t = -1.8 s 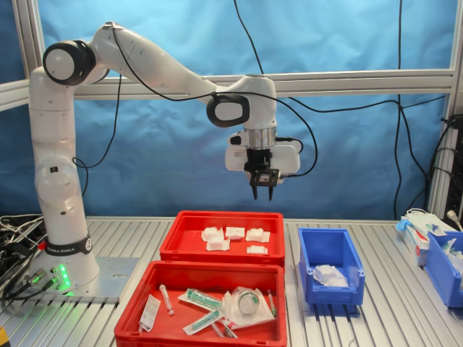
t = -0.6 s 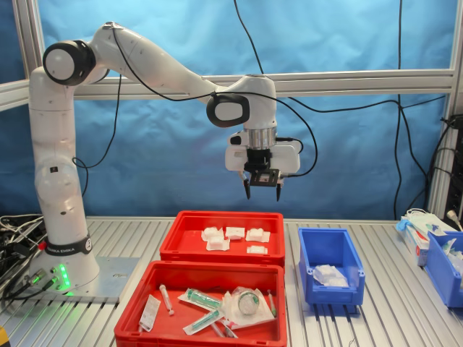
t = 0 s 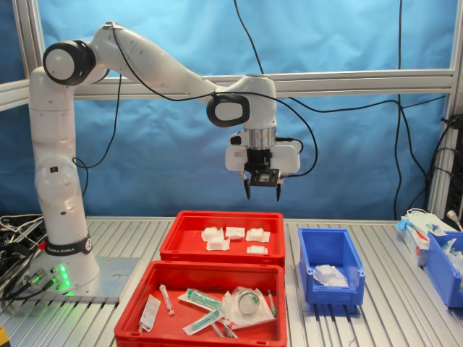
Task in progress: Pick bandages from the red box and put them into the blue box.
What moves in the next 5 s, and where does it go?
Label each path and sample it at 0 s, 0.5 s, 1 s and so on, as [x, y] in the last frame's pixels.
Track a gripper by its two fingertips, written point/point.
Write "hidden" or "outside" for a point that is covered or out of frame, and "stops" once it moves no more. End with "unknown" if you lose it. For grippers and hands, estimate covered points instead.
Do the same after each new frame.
gripper: [249, 194]/[277, 196] [246, 196]/[273, 199] [236, 199]/[262, 201] [237, 205]/[262, 204] [239, 220]/[263, 219] [240, 222]/[264, 221] [241, 227]/[265, 226] [239, 240]/[263, 240] [237, 244]/[261, 246] stops

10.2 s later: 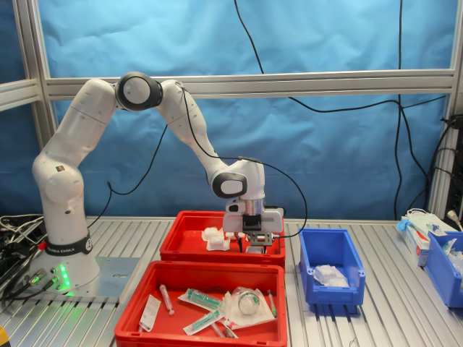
white wrapped bandage: [255, 249] [255, 249] [254, 248] [253, 246] [252, 234] [263, 205] [280, 193] [301, 188] [319, 195] [328, 209] [331, 207]
gripper: [242, 250]/[265, 251] [247, 250]/[261, 251] [252, 250]/[257, 250] [252, 249]/[257, 249] [249, 234]/[254, 234] [263, 202]/[268, 203] [278, 191]/[283, 191] [298, 183]/[304, 183] [321, 193]/[327, 193] [325, 206]/[331, 205] [328, 204]/[334, 204]

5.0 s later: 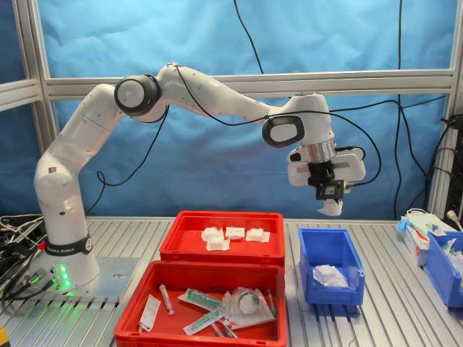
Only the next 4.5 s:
white wrapped bandage: [331, 207] [331, 209] [336, 262] stops
gripper: [328, 204]/[334, 204] [329, 206]/[335, 205] [325, 206]/[339, 205] [320, 207]/[344, 205] [318, 203]/[346, 200] [315, 190]/[343, 185] [314, 178]/[341, 171] [290, 183]/[318, 178] [265, 193]/[292, 190] [244, 197]/[272, 195]

